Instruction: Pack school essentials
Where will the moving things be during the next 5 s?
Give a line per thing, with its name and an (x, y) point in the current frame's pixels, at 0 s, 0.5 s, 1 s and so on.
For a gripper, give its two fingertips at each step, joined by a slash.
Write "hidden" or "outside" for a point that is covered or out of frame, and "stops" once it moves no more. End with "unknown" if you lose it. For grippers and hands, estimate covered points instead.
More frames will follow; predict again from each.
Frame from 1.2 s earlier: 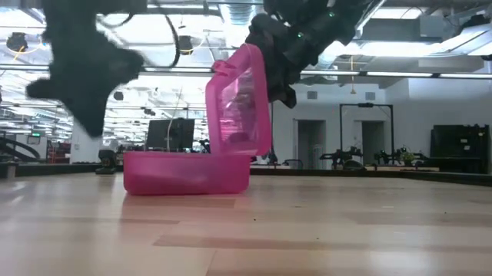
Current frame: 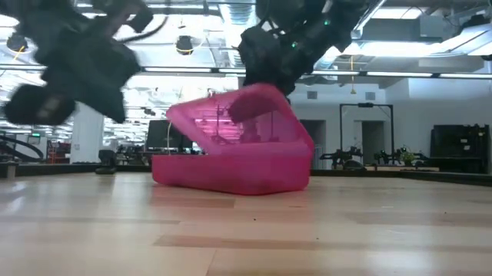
pink plastic pencil case: (237, 146) (240, 162) (254, 168) (274, 168) stops
robot's left gripper: (133, 122)/(133, 122) (134, 115)/(134, 115) (167, 124)/(167, 124) (194, 160)/(194, 160) (190, 161)/(190, 161) (177, 156)/(177, 156) outside outside outside outside (119, 47)/(119, 47)
robot's right gripper: (229, 112)/(233, 118) (234, 179)/(238, 181) (253, 113)/(256, 118) (329, 126)/(332, 132) (354, 150)/(354, 149) (340, 114)/(341, 116) outside (409, 6)/(408, 16) outside (400, 27)/(396, 36) (390, 73)/(389, 81)

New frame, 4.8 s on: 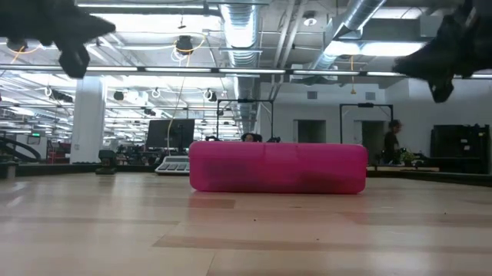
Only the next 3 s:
robot's left gripper: (114, 23)/(114, 23) (115, 48)/(115, 48) stops
robot's right gripper: (393, 61)/(391, 70) (390, 77)/(388, 84) stops

